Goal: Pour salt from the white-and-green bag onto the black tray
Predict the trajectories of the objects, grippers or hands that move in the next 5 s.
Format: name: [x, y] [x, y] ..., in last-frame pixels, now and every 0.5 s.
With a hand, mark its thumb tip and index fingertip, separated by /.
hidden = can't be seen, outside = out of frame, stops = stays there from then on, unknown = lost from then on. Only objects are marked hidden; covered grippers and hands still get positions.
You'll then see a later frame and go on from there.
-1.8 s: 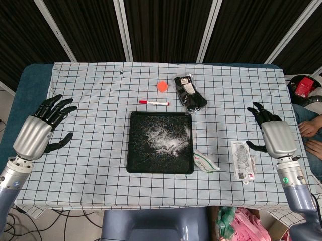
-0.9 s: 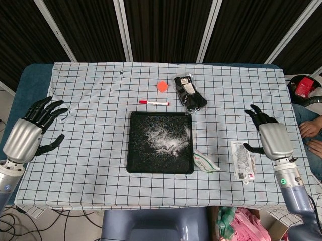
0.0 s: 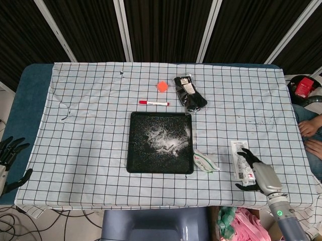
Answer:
white-and-green salt bag: [205, 162] [205, 162] [205, 162] [206, 161] [206, 159] [207, 156] [213, 151] [215, 145] [207, 142] [200, 145] [197, 146]
left robot hand: [31, 170]/[29, 144] [26, 167]/[23, 142] [25, 168]/[22, 143] [24, 167]/[20, 142] [22, 166]/[18, 141] [21, 166]/[16, 141] [21, 166]/[16, 141] [22, 167]/[18, 141] [20, 166]/[15, 141] stops
right robot hand: [235, 184]/[237, 153] [212, 181]/[216, 152] [205, 173]/[210, 145] [200, 170]/[205, 144] [197, 165]/[202, 145] [197, 160]/[202, 144] [204, 155]/[208, 140] [212, 152]/[210, 136] [209, 148]/[204, 132] [206, 151]/[196, 135] [204, 152]/[193, 138]

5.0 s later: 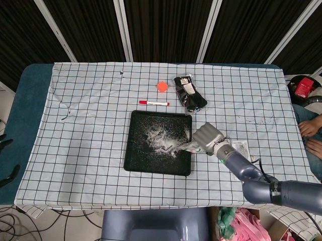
white-and-green salt bag: [197, 146] [197, 145] [196, 144] [195, 144] [189, 146] [183, 147] [191, 145] [204, 142] [208, 144] [203, 146] [199, 148]
right robot hand: [204, 152]/[193, 138] [203, 151]/[192, 137] [201, 151]/[189, 137] [198, 150]/[186, 138] [193, 152]/[181, 139] [188, 154]/[180, 137] [191, 151]/[189, 133] [199, 148]/[200, 131] [202, 149]/[205, 133] [196, 151]/[200, 136] [192, 154]/[195, 136]

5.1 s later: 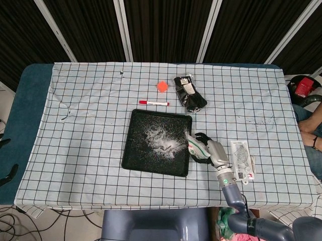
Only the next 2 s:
right robot hand: [191, 155]/[194, 136] [193, 158]/[195, 138] [211, 164]/[212, 144] [241, 165]/[240, 144] [268, 161]/[268, 140]

